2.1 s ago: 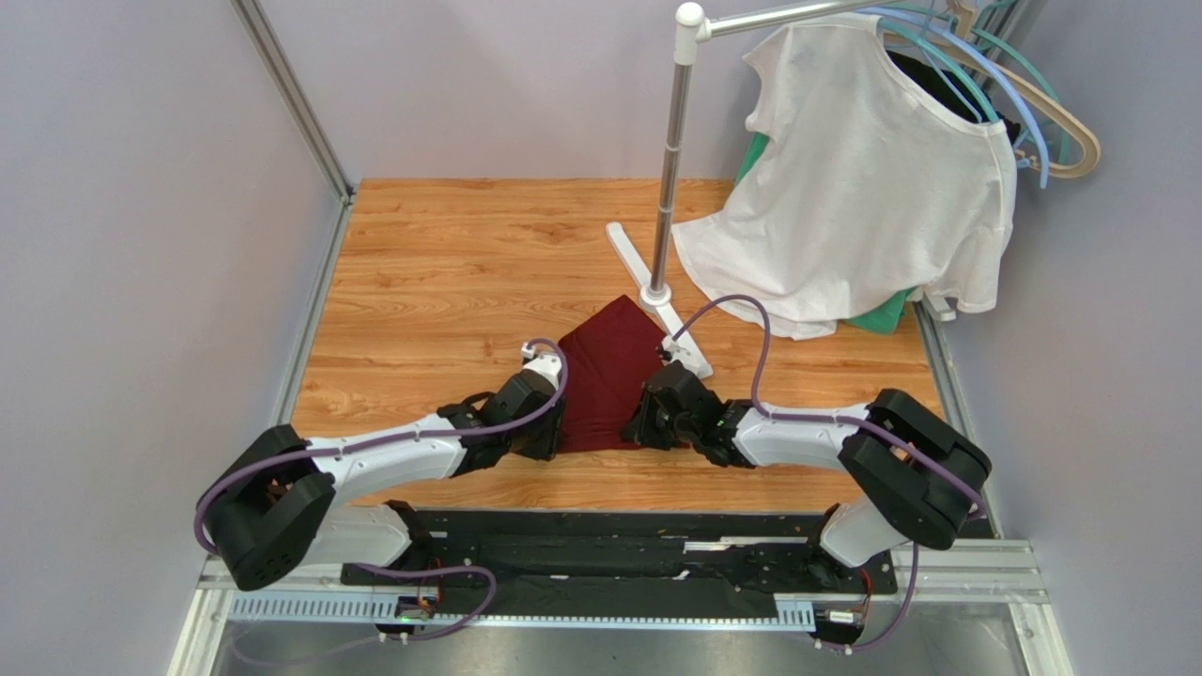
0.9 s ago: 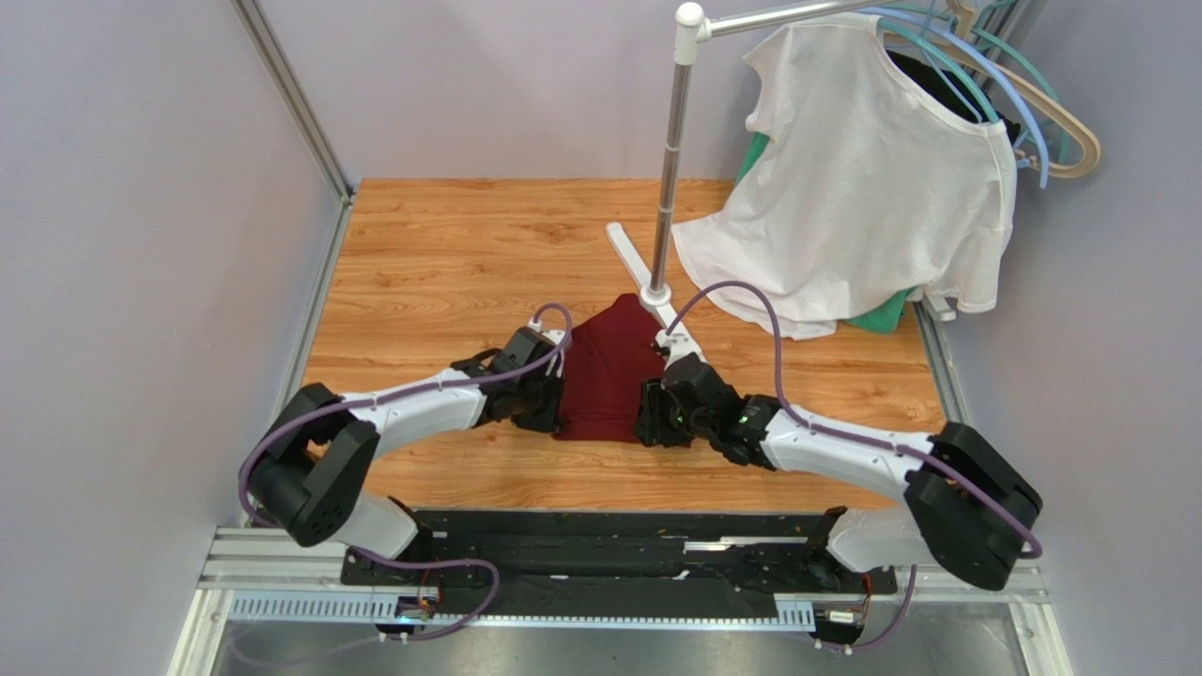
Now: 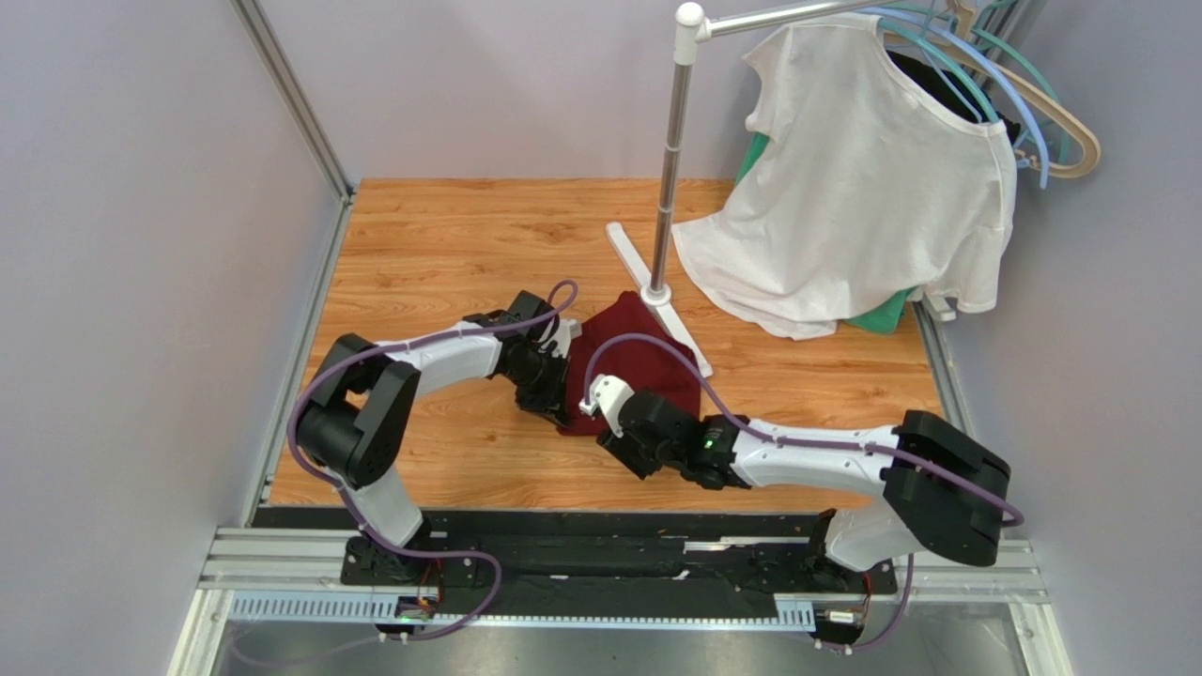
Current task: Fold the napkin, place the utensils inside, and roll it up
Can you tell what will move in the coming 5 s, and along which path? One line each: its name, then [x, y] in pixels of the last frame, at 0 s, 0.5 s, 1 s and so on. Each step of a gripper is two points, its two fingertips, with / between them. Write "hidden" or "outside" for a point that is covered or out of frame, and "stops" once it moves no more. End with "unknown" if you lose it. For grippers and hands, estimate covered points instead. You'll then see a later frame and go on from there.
dark red napkin: [629, 370] [629, 370] [629, 370] [631, 382] [633, 409] [646, 425] [654, 427] [658, 424] [661, 422] [663, 415] [657, 409]
robot's left gripper: [566, 424]/[566, 424] [567, 426]/[567, 426] [567, 426]/[567, 426] [545, 424]/[572, 426] [516, 435]/[547, 436] [547, 427]/[572, 441] [590, 435]/[607, 458] [597, 440]/[611, 465] [604, 441]/[617, 466] [613, 452]/[618, 461] [619, 458]/[621, 462]
robot's right gripper: [623, 453]/[637, 433] [626, 445]/[636, 425] [615, 433]/[617, 428] [608, 444]/[609, 441] [603, 464]/[604, 462] [607, 471]/[608, 470] [610, 464]/[610, 463] [613, 461]/[613, 461] [617, 457]/[617, 457] [622, 455]/[622, 455] [629, 433]/[634, 430]

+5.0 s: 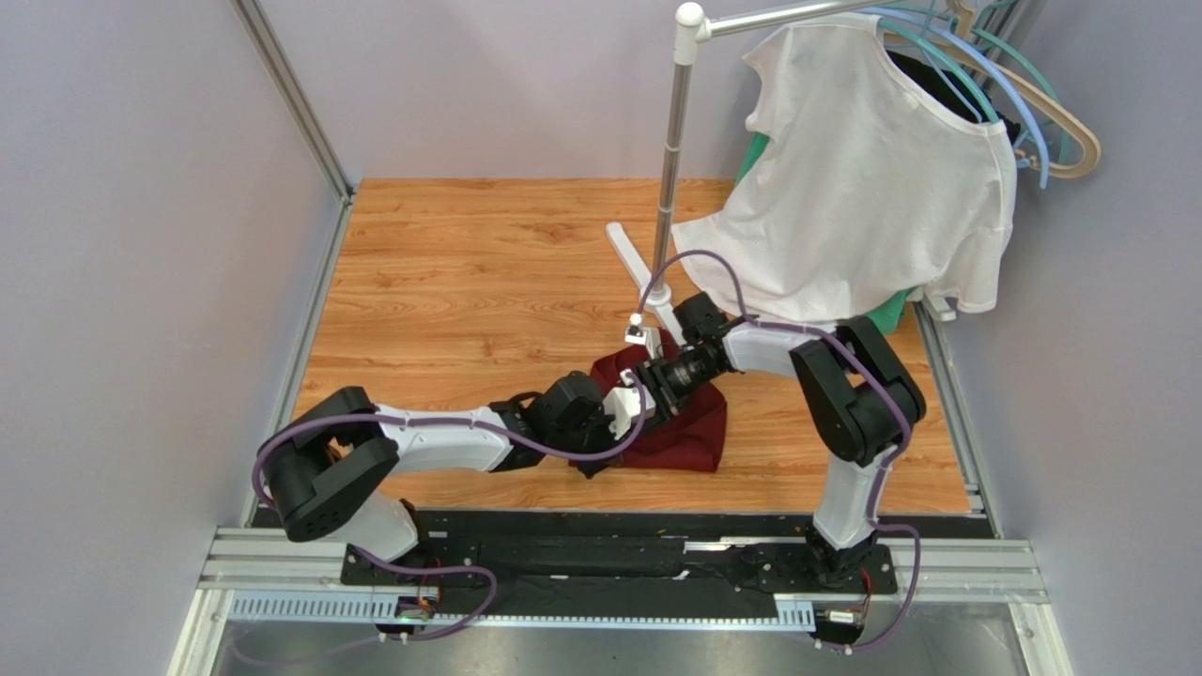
dark red napkin: [657, 409] [655, 406] [649, 401] [643, 400] [638, 398] [637, 398] [637, 398] [637, 398] [635, 401] [635, 416] [639, 430]
robot's left gripper: [619, 458]/[621, 462] [621, 458]/[622, 460] [622, 454]/[622, 455] [616, 451]/[616, 451] [612, 451]/[612, 451] [609, 451]/[609, 451] [608, 451]/[609, 451] [608, 451]/[608, 451] [606, 450]/[606, 450] [582, 413]/[602, 424] [530, 390]/[558, 396]
robot's right gripper: [629, 433]/[634, 430] [701, 406]/[715, 408] [659, 432]/[675, 419] [642, 434]/[656, 415] [640, 457]/[650, 434] [642, 465]/[649, 441] [638, 463]/[643, 439] [631, 459]/[635, 437] [627, 447]/[628, 440] [623, 461]/[623, 460] [613, 468]/[613, 467]

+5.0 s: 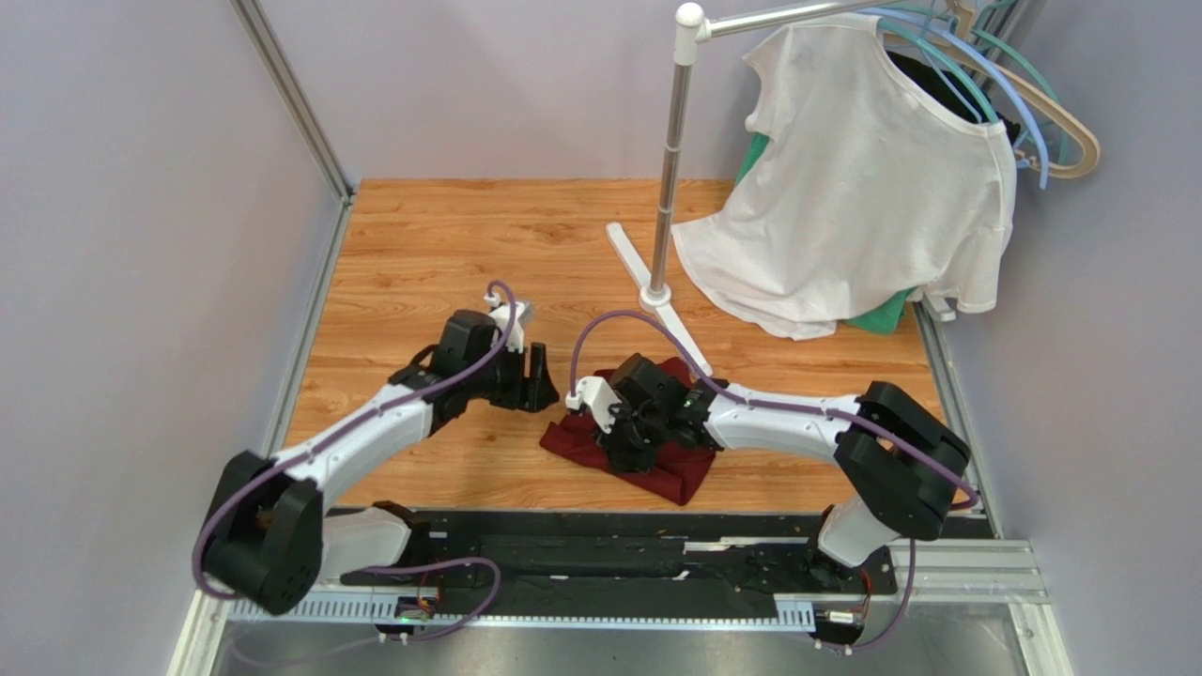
robot's left gripper: [530, 390]/[558, 396] [567, 385]/[586, 396] [591, 397]/[605, 408] [596, 411]/[608, 421] [589, 405]/[605, 416] [572, 408]/[594, 416] [602, 378]/[622, 387] [620, 394]/[635, 403] [629, 407]/[629, 407] [579, 390]/[579, 390] [548, 376]/[572, 379]
robot's right gripper: [613, 468]/[613, 467] [617, 461]/[617, 460] [620, 459]/[620, 458] [626, 457]/[627, 457] [632, 455]/[632, 455] [635, 455]/[635, 455] [634, 457]/[634, 457] [633, 457]/[634, 457] [631, 456]/[632, 456] [608, 438]/[609, 437] [605, 439]/[606, 439]

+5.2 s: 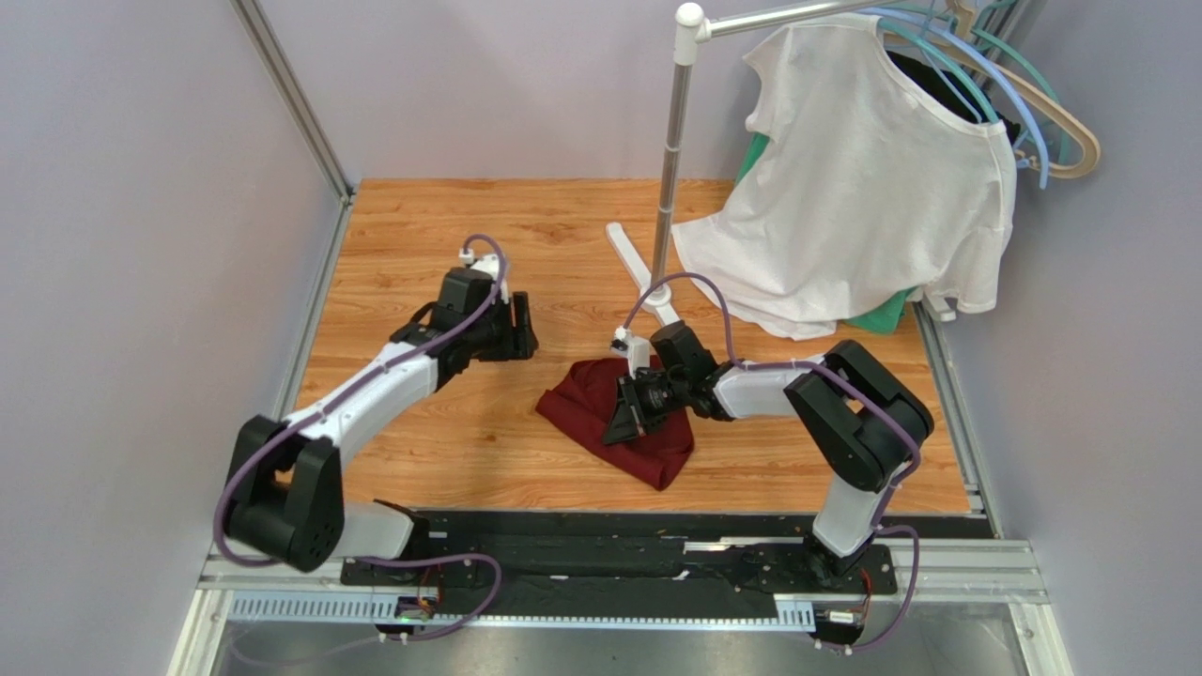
robot's left gripper: [507, 345]/[538, 345] [524, 404]/[549, 402] [535, 401]/[553, 400] [543, 399]/[551, 399] [554, 396]/[554, 396] [556, 397]/[556, 397] [561, 394]/[561, 394] stops
robot's right gripper: [605, 439]/[606, 439] [605, 439]/[605, 439] [604, 440]/[605, 440] [604, 440]/[604, 440] [602, 441]/[607, 438] [609, 442]/[632, 431] [624, 433]/[652, 412] [610, 465]/[629, 433] [616, 459]/[628, 435] [622, 458]/[632, 442] [621, 446]/[621, 445]

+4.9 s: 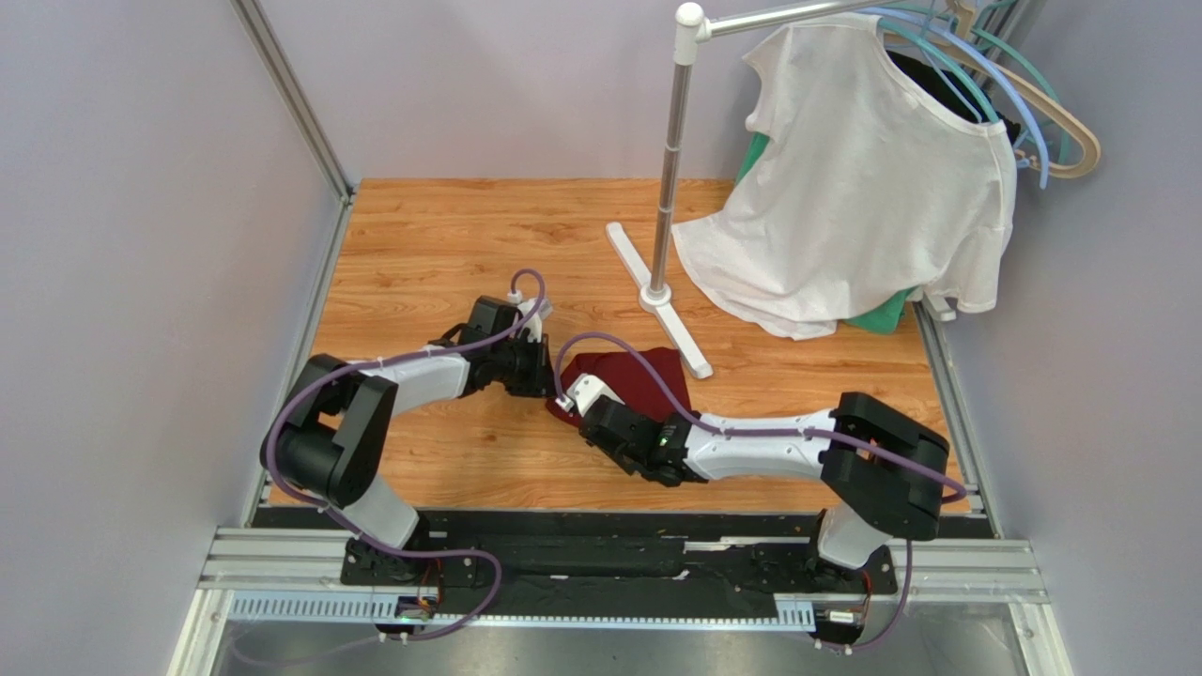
dark red napkin: [622, 406] [609, 407] [602, 426] [605, 436] [608, 436] [608, 434] [611, 433] [613, 427] stops
robot's left gripper: [562, 393]/[562, 393] [527, 369]/[562, 372] [542, 392]/[569, 405] [580, 436]/[598, 456] [580, 432]/[598, 451] [589, 439]/[596, 446] [599, 441]/[599, 441] [605, 437]/[605, 437] [612, 435]/[612, 435] stops
robot's right gripper: [626, 446]/[627, 445] [600, 446]/[601, 446] [593, 460]/[593, 460] [606, 465]/[606, 464] [610, 465]/[610, 465] [611, 464]/[611, 464] [614, 461]/[620, 457] [646, 435]/[667, 422] [647, 468]/[672, 447] [657, 460]/[667, 452] [657, 456]/[666, 451]

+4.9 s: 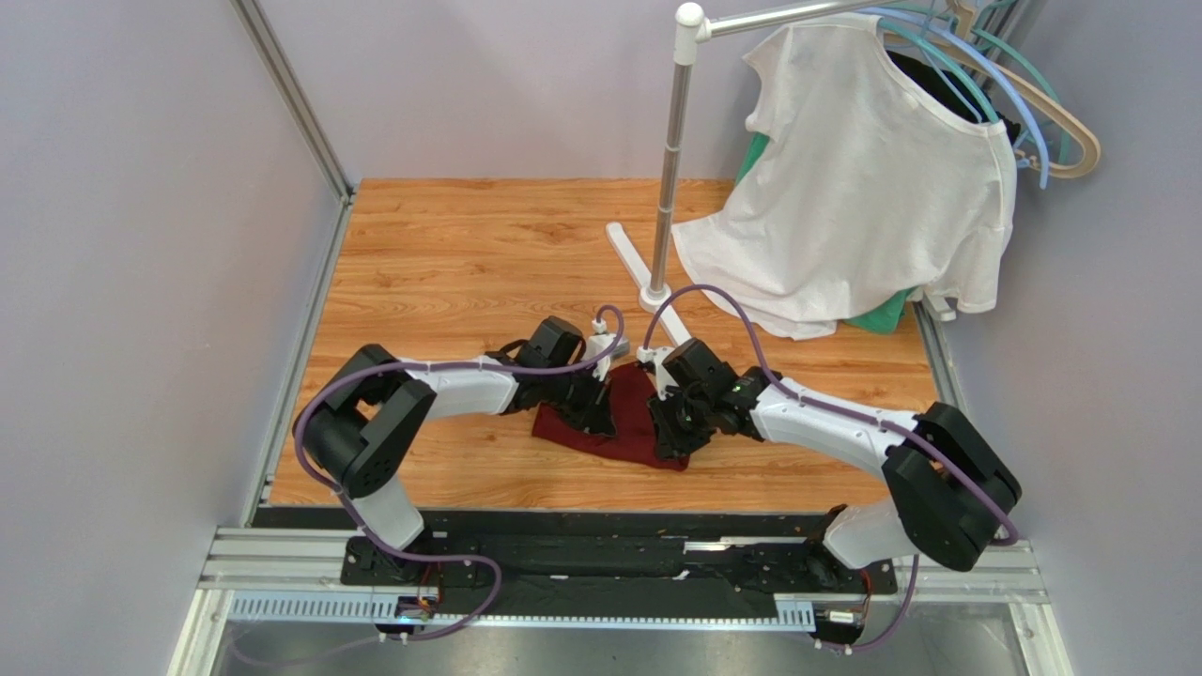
dark red napkin: [616, 421] [617, 417] [611, 417] [606, 417] [605, 417] [599, 424] [594, 440] stops
robot's left gripper: [614, 433]/[614, 433] [617, 432]/[617, 432] [612, 431]/[612, 431] [610, 431]/[610, 431] [608, 431]/[608, 431] [570, 397]/[590, 401] [509, 372]/[536, 371] [533, 387]/[554, 394] [578, 431]/[592, 445] [580, 441]/[595, 455] [583, 440]/[599, 454]
robot's right gripper: [658, 456]/[665, 452] [663, 428]/[691, 413] [625, 454]/[642, 424] [620, 467]/[632, 435] [621, 453]/[625, 441] [615, 456]/[618, 448] [608, 466]/[610, 459] [606, 475]/[609, 468] stops

